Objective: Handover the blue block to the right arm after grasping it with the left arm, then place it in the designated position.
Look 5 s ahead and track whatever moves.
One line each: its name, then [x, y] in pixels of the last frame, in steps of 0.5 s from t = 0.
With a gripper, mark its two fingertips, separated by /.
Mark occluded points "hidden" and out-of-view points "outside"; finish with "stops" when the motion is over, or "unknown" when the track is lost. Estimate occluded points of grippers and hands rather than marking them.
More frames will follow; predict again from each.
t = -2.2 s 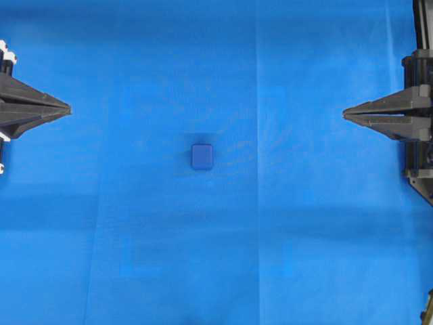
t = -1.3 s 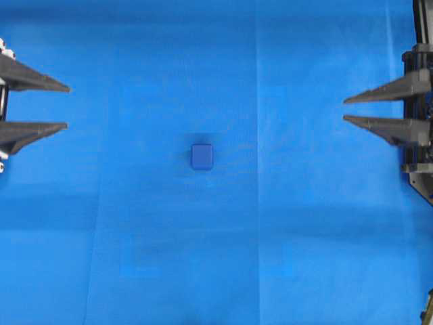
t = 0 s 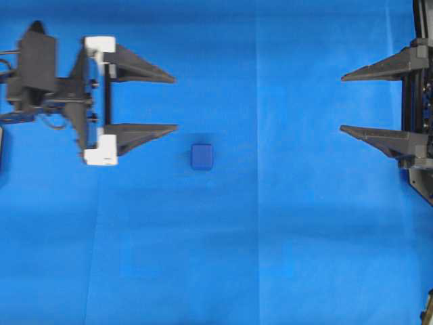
left gripper: [175, 81]/[177, 127] [215, 89]/[217, 135] [219, 108]/[221, 152] [215, 124]/[218, 164] [212, 125]/[214, 164] [212, 124]/[214, 163] [211, 128]/[213, 165] [210, 131]/[212, 167] [207, 141]/[209, 173] [208, 143]/[209, 174] [205, 145]/[207, 168]
right gripper: [341, 79]/[340, 128] [340, 79]/[338, 128] [339, 80]/[337, 129] [338, 80]/[337, 129] [338, 81]/[336, 129] [336, 81]/[334, 129] [333, 82]/[332, 130] [331, 83]/[329, 131] stops

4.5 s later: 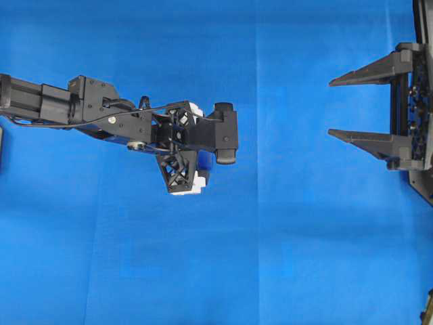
blue block: [202, 156] [202, 155] [201, 153] [198, 144] [194, 134] [190, 129] [190, 129] [190, 129] [192, 124] [185, 118] [176, 113]
left gripper: [208, 143]/[209, 174] [205, 145]/[207, 168] [204, 143]/[205, 166] [201, 134]/[203, 158] [198, 123]/[200, 149] [195, 116]/[197, 145] [195, 116]/[197, 145] [195, 116]/[197, 145] [201, 108]/[204, 144] [198, 102]/[199, 140] [192, 98]/[192, 136]

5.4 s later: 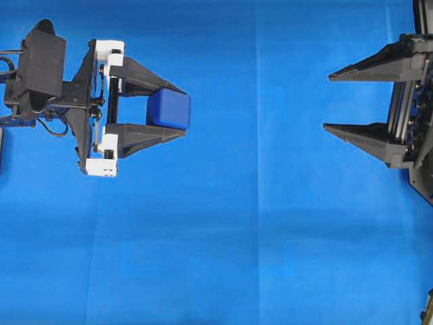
right gripper: [329, 77]/[323, 127] [320, 89]/[315, 123] [319, 97]/[313, 123] [318, 98]/[312, 123] [318, 98]/[312, 123] [317, 99]/[311, 123] [301, 101]/[297, 126] [235, 106]/[238, 131] [174, 104]/[186, 130] [150, 100]/[167, 127] [147, 102]/[165, 127]

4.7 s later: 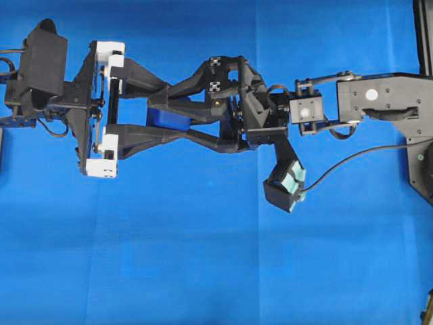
blue block: [168, 111] [168, 113] [192, 116] [216, 120] [243, 120] [271, 117] [272, 116] [276, 113] stops
left gripper: [187, 96]/[185, 135] [187, 98]/[185, 137] [183, 97]/[181, 139] [180, 95]/[178, 142] [178, 94]/[175, 144] [178, 94]/[175, 144] [178, 94]/[175, 144] [178, 98]/[175, 147] stops
right gripper: [147, 101]/[165, 127] [147, 102]/[164, 128] [171, 103]/[188, 130] [196, 104]/[211, 131] [224, 102]/[238, 131] [252, 96]/[263, 131] [255, 91]/[261, 137] [260, 90]/[264, 137] stops

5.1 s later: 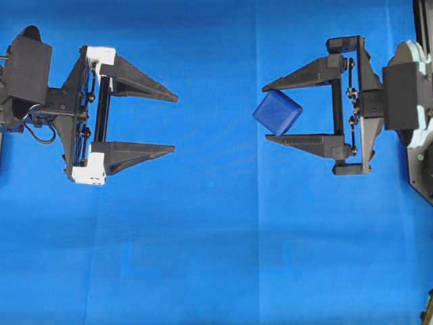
blue block: [277, 112] [287, 116] [293, 118] [294, 118] [294, 119] [291, 121] [255, 137] [220, 153] [196, 162] [193, 163] [191, 163]
right gripper: [262, 89]/[265, 137] [273, 95]/[276, 139] [279, 98]/[282, 140] [280, 99]/[283, 140] [280, 99]/[283, 140] [278, 102]/[280, 143] [245, 119]/[247, 158] [212, 137]/[214, 172] [189, 148]/[191, 180] [186, 148]/[189, 179] [184, 147]/[186, 179]

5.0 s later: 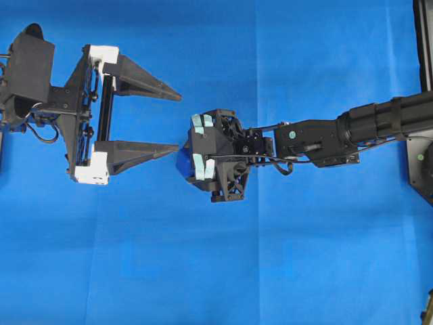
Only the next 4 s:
blue block: [191, 162] hidden [211, 166] stops
right gripper: [184, 147]/[186, 179] [185, 144]/[187, 181] [199, 132]/[202, 172] [234, 110]/[237, 156] [280, 94]/[283, 145] [281, 92]/[283, 144] [283, 86]/[284, 137] stops

